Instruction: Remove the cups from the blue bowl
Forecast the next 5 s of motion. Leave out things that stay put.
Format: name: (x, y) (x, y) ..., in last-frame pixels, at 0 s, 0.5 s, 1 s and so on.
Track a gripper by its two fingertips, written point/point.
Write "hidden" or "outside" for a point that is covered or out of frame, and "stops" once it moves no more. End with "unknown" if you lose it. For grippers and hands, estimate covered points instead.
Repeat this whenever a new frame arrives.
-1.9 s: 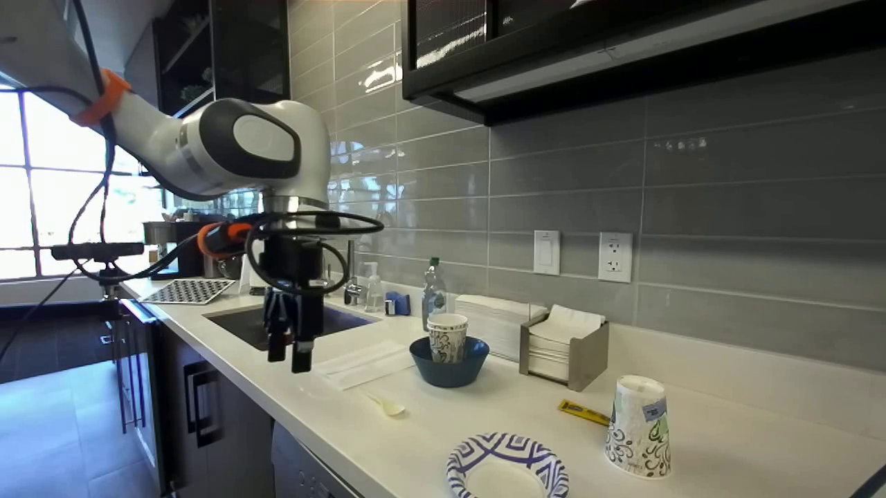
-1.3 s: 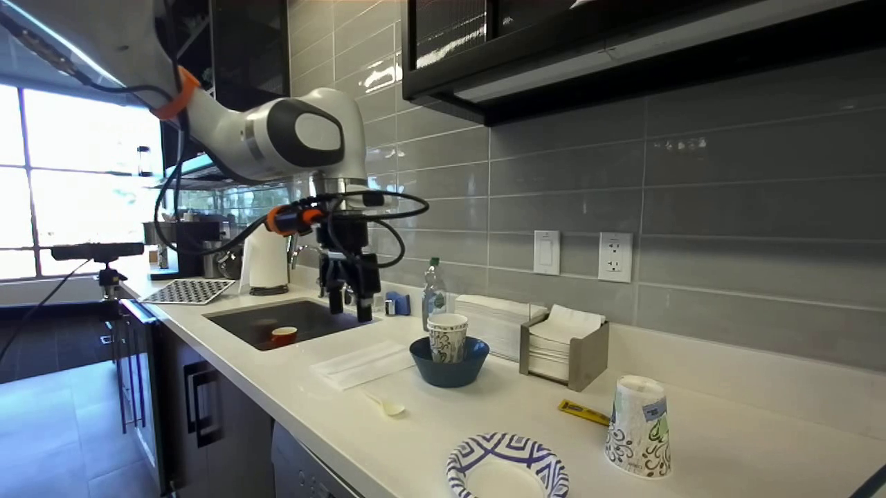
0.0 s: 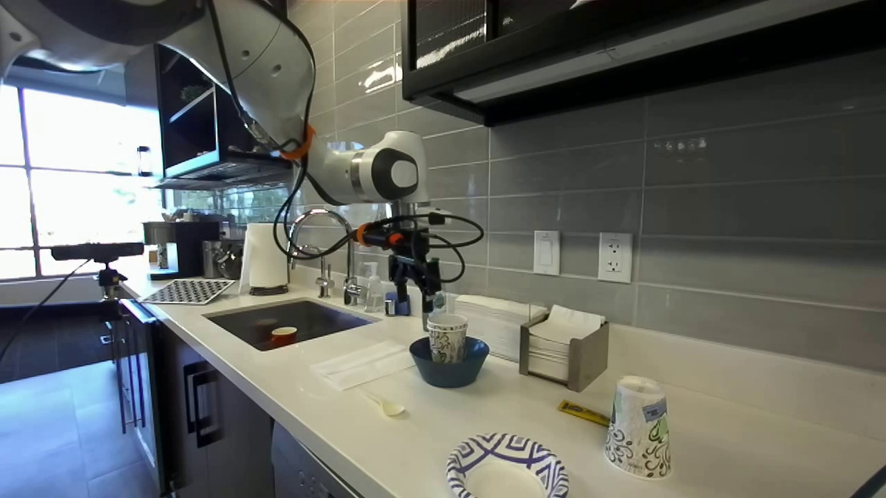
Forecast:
patterned paper cup: (447, 340) (447, 340) (447, 340) (447, 341) (446, 341) (439, 338) (443, 327) (453, 310) (455, 290) (467, 270) (486, 285)
gripper: (427, 311)/(404, 302) (448, 310)/(425, 300) (450, 320)/(427, 309) (450, 323)/(429, 310) (446, 329)/(435, 320) (444, 326)/(443, 325) (447, 313)/(446, 313) (459, 292)/(459, 292) (459, 274)/(458, 273) (465, 247)/(464, 247) (489, 263)/(488, 262)

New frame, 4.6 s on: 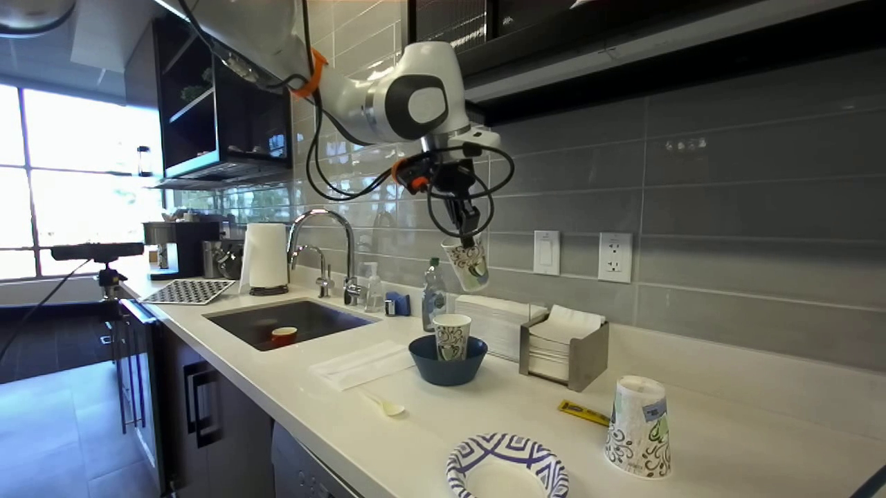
patterned paper cup: (469, 266) (490, 290) (481, 326) (466, 364) (458, 382) stops
gripper: (469, 246)/(468, 246) (493, 271)/(492, 270) (486, 311)/(485, 311) (467, 348)/(466, 347) (460, 373)/(460, 368) (458, 351)/(456, 335) (442, 307)/(434, 291) (451, 315)/(439, 299) (458, 330)/(444, 314) (459, 338)/(449, 326) (459, 334)/(455, 330)

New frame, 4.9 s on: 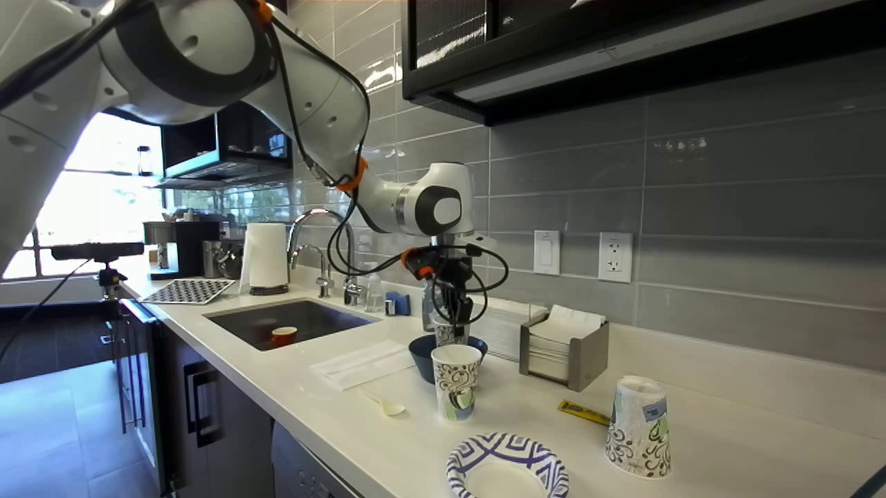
patterned paper cup: (451, 342) (456, 327) (457, 303) (463, 278) (471, 279) (466, 300) (461, 317) (456, 325) (454, 327) (453, 336) (454, 355)
gripper: (459, 335)/(455, 330) (462, 325)/(461, 324) (462, 288)/(462, 287) (468, 260)/(467, 259) (480, 260)/(480, 259) (473, 280)/(473, 280) (464, 298)/(464, 298) (460, 305)/(460, 304) (459, 307)/(459, 306) (456, 311)/(456, 309) (457, 307)/(455, 295)

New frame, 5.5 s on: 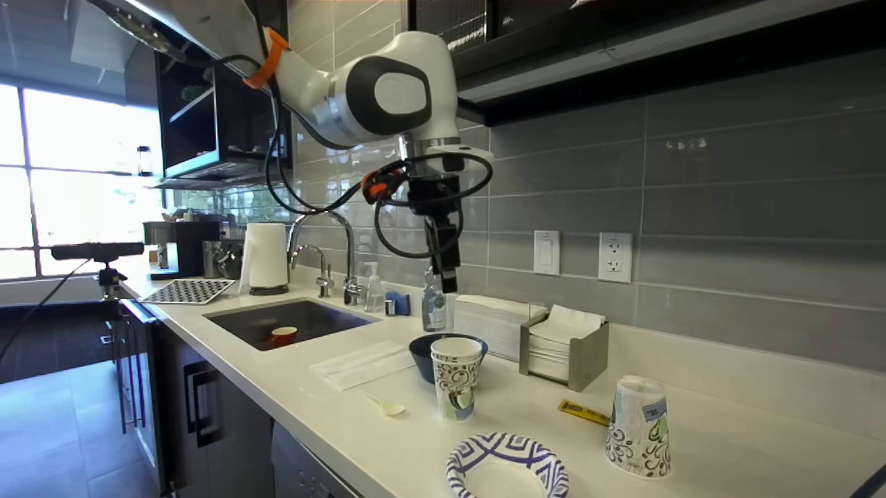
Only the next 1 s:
gripper: (451, 291)/(441, 274) (427, 275)/(407, 264) (415, 271)/(394, 261)

